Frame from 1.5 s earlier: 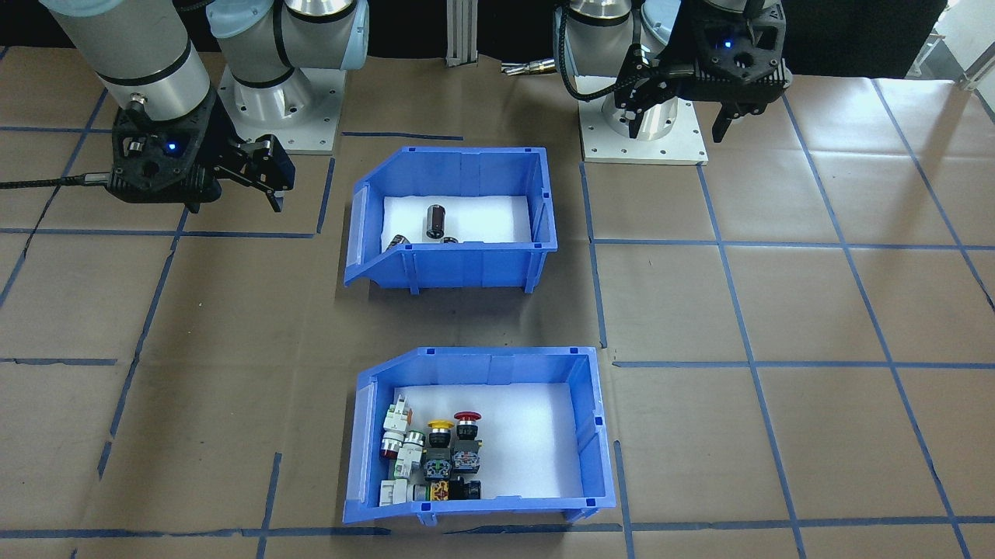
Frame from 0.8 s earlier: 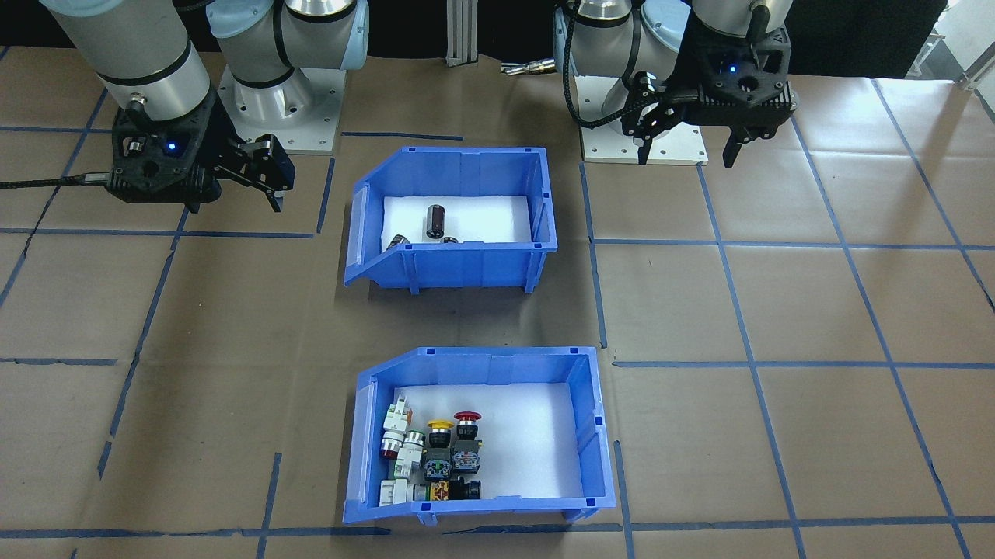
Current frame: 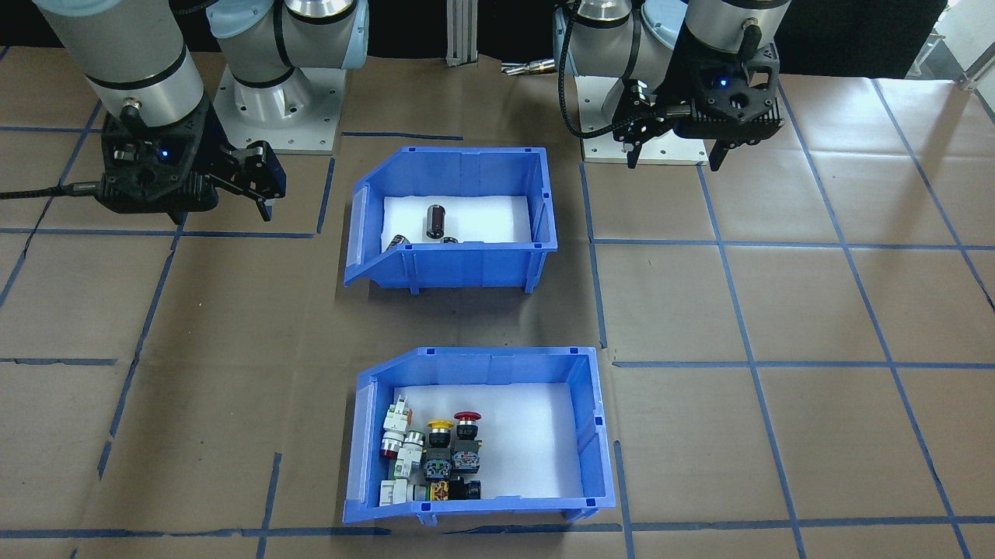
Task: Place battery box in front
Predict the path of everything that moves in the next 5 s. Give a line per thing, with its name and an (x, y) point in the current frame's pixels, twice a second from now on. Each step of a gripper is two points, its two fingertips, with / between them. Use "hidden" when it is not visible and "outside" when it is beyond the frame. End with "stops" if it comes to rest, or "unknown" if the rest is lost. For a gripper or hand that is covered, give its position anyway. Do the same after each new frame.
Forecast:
blue bin with black batteries: (452, 219) (452, 219) (452, 219) (452, 219) (452, 219) (452, 219) (452, 219) (452, 219) (451, 220) (478, 221) (518, 222)
blue bin with push buttons: (479, 435) (479, 435) (479, 435) (479, 435) (479, 435) (479, 435) (479, 435) (479, 435) (471, 435) (381, 430) (251, 422)
left gripper: (177, 224)/(267, 220) (263, 286)/(322, 275) (348, 348)/(377, 330) (419, 366)/(433, 342) (486, 372)/(490, 342) (500, 379)/(502, 353) (504, 386)/(505, 366) (508, 393)/(508, 379) (499, 391)/(499, 380) (393, 379)/(394, 368) (240, 363)/(243, 352)
right gripper: (631, 168)/(714, 171) (620, 166)/(678, 155) (609, 165)/(642, 140) (574, 143)/(592, 117) (532, 116)/(538, 91) (515, 125)/(518, 101) (503, 140)/(505, 119) (491, 155)/(493, 136) (484, 167)/(484, 156) (502, 172)/(502, 163) (532, 173)/(533, 164)

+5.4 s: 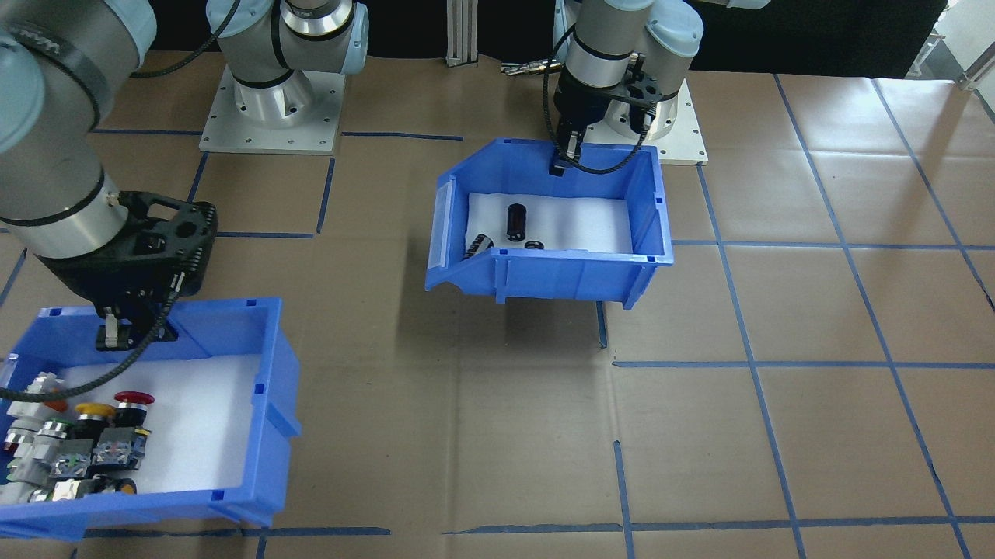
blue bin with black batteries: (552, 222) (557, 300) (563, 377) (526, 435) (446, 472) (437, 476) (442, 473) stops
blue bin with push buttons: (143, 416) (126, 368) (108, 319) (110, 287) (132, 271) (178, 262) (229, 253) (278, 250) (327, 249) (375, 249) (398, 249)
left gripper: (114, 349)/(118, 339) (97, 302)/(101, 292) (80, 254)/(85, 245) (86, 223)/(91, 216) (115, 210)/(120, 202) (173, 202)/(176, 194) (236, 195)/(238, 188) (292, 194)/(293, 186) (342, 197)/(343, 189) (393, 200)/(393, 191) (414, 202)/(414, 190)
right gripper: (557, 174)/(558, 165) (568, 250)/(570, 240) (580, 327)/(582, 316) (546, 385)/(547, 374) (464, 425)/(466, 414) (495, 409)/(504, 390) (548, 382)/(567, 353) (578, 331)/(612, 309) (592, 266)/(646, 260) (606, 201)/(680, 211) (614, 173)/(696, 190)

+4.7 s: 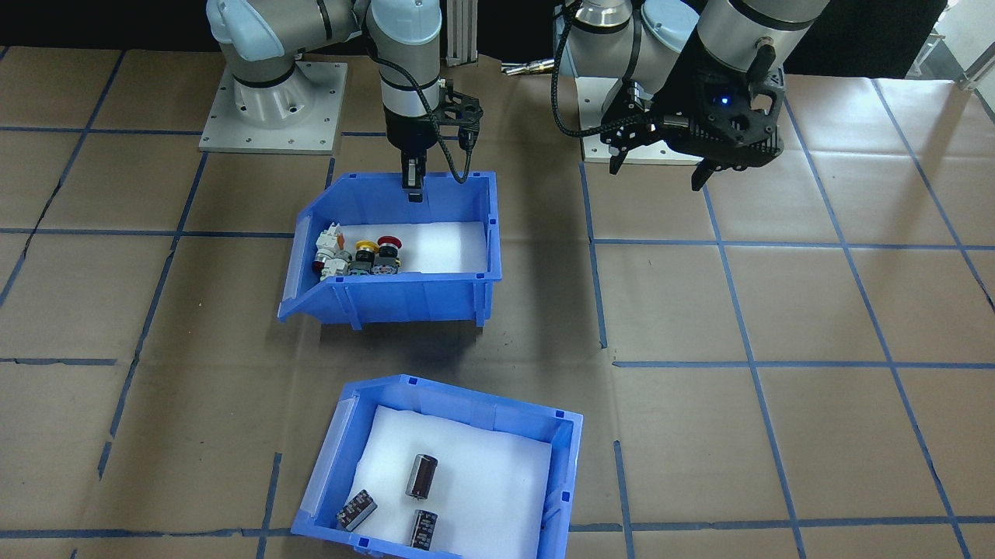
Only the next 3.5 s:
left gripper: (415, 202)/(415, 193) (413, 202)/(414, 187) (410, 203)/(412, 182) (407, 203)/(411, 177) (282, 222)/(332, 188) (194, 233)/(276, 207) (165, 232)/(257, 223) (169, 225)/(259, 226)
right gripper: (613, 172)/(695, 189) (615, 174)/(697, 191) (617, 175)/(700, 192) (619, 177)/(703, 194) (628, 181)/(713, 196) (634, 185)/(720, 198) stops

